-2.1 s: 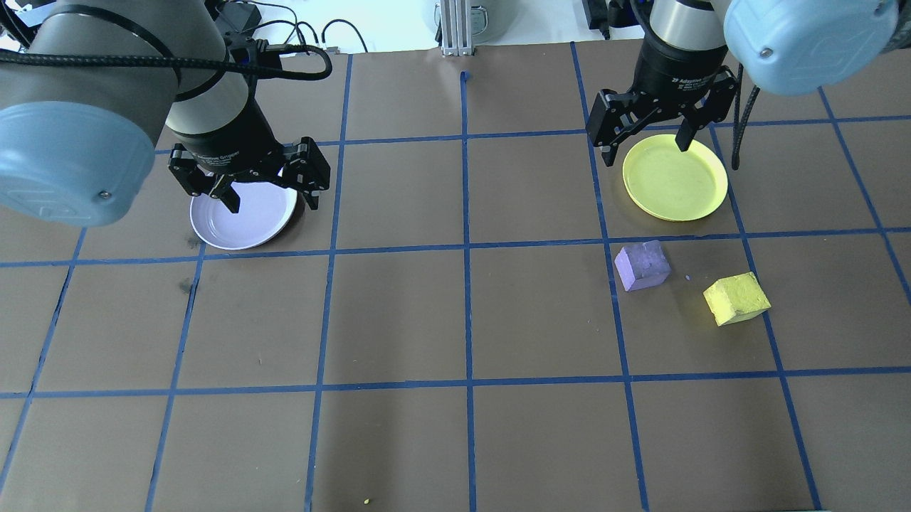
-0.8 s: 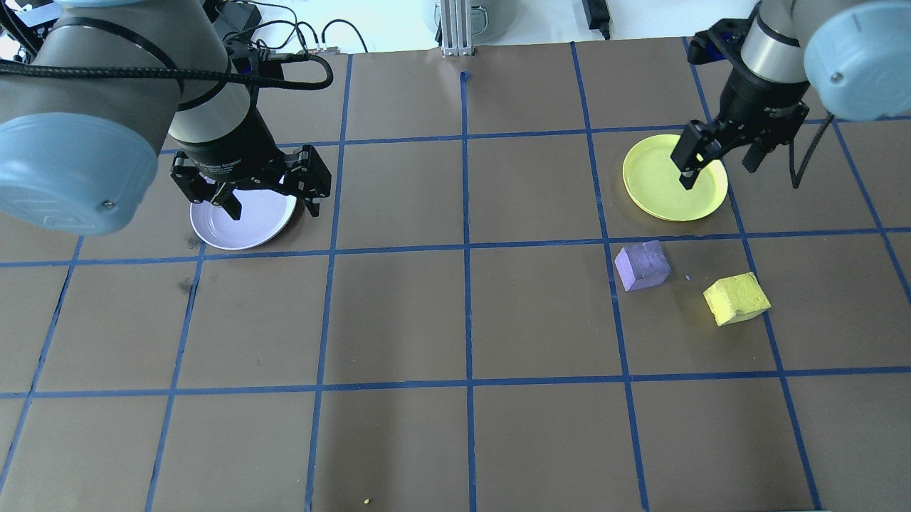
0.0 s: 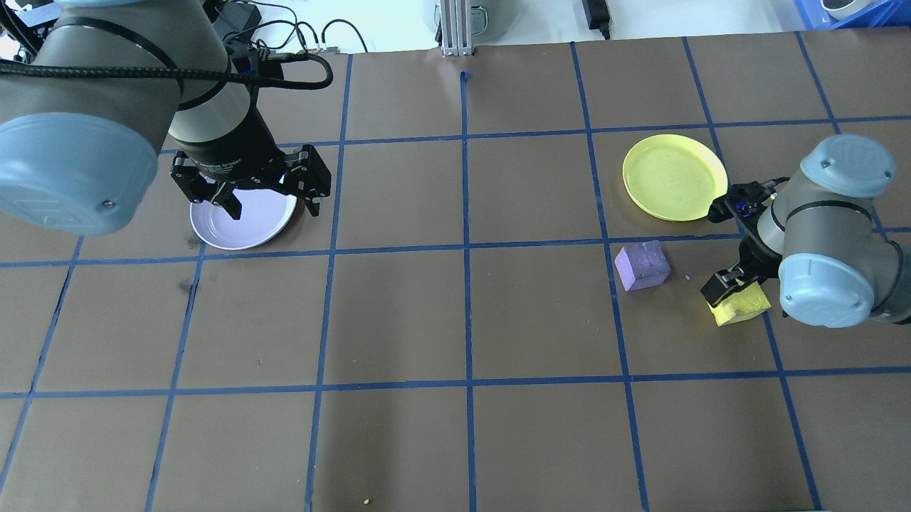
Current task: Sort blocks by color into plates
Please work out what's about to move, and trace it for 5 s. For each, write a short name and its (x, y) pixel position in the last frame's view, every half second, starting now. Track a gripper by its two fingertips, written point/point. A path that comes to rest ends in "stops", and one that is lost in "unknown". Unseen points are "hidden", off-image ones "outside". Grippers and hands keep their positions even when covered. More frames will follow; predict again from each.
yellow foam block: (736, 299) (742, 295) (730, 227) (707, 178) (686, 169) (675, 163) hidden (675, 162) hidden (675, 162) (675, 162)
purple foam block: (642, 265) (642, 265) (642, 265) (642, 265) (642, 265) (642, 265) (642, 265) (651, 266) (624, 250) (503, 269) hidden
right gripper: (713, 304)/(767, 282) (723, 302)/(762, 285) (714, 231)/(751, 213) (692, 183)/(727, 165) (672, 174)/(706, 156) (653, 209)/(704, 195) (622, 257)/(676, 249) (629, 272)/(672, 260) (603, 255)/(646, 245) (473, 274)/(517, 268) (388, 304)/(431, 299)

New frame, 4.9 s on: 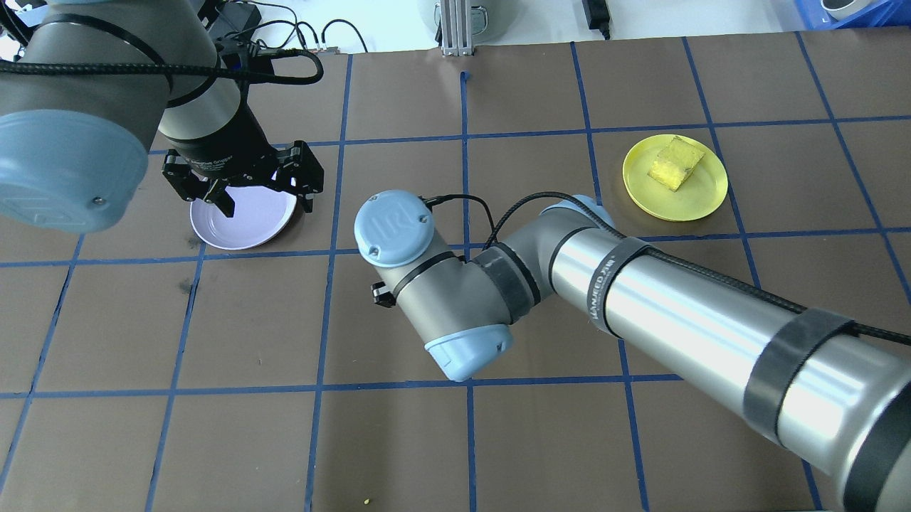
purple foam block: hidden hidden (419, 287) (444, 280) (444, 280) (444, 280) (444, 280) (444, 280) (444, 280) (450, 276) (417, 258)
left gripper: (231, 216)/(310, 212) (229, 216)/(309, 212) (226, 218)/(306, 213) (229, 218)/(307, 213) (270, 227)/(345, 210) (354, 241)/(420, 214) (418, 269)/(478, 249) (421, 276)/(481, 262) (423, 283)/(479, 274) (430, 279)/(470, 274) (397, 259)/(438, 255)
right gripper: (391, 303)/(434, 297) (360, 314)/(402, 309) (402, 272)/(452, 269) (509, 218)/(574, 213) (596, 205)/(669, 197) (649, 208)/(732, 201) (650, 213)/(733, 205) stops

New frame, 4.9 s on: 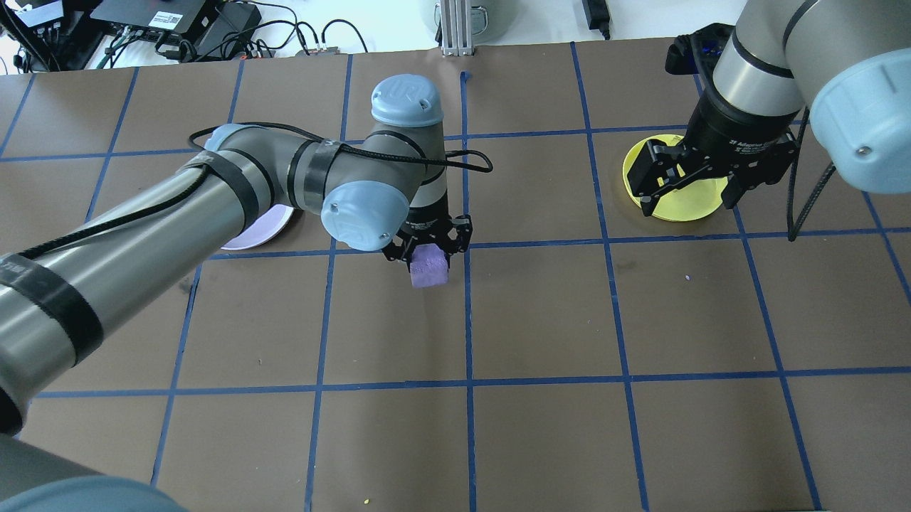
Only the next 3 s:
purple foam block: (428, 265) (316, 199) (241, 187) (229, 190) (258, 191) stops
left gripper: (408, 266)/(450, 262) (295, 197)/(340, 203) (218, 181)/(264, 195) (206, 183)/(251, 198) (196, 181)/(249, 183) (197, 167)/(262, 157) (228, 155)/(303, 141)

